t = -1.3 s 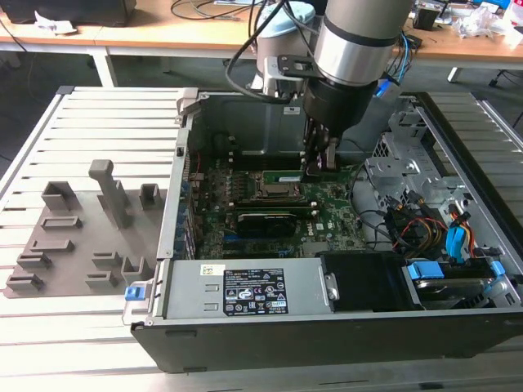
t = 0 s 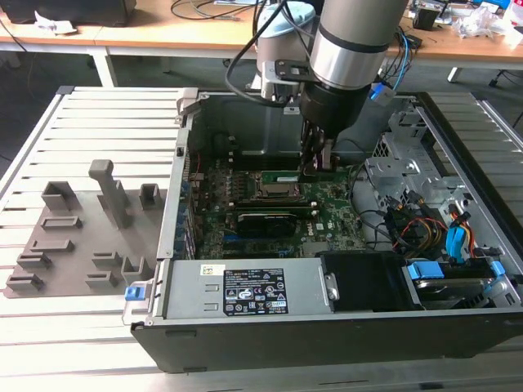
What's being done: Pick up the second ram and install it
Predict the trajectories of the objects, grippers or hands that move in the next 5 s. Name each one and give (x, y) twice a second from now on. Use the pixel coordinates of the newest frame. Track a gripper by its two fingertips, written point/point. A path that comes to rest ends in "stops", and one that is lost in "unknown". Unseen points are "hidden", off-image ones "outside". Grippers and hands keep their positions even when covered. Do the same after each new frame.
green RAM stick: (302, 177) (296, 181) (290, 185) (284, 188) (280, 191) (275, 194) (275, 195) stops
gripper: (301, 186)/(302, 187) (298, 187)/(298, 189) (290, 191)/(290, 193) (284, 196)/(284, 198) (277, 199)/(277, 201) (275, 201)/(275, 203) (274, 204)/(274, 206) stops

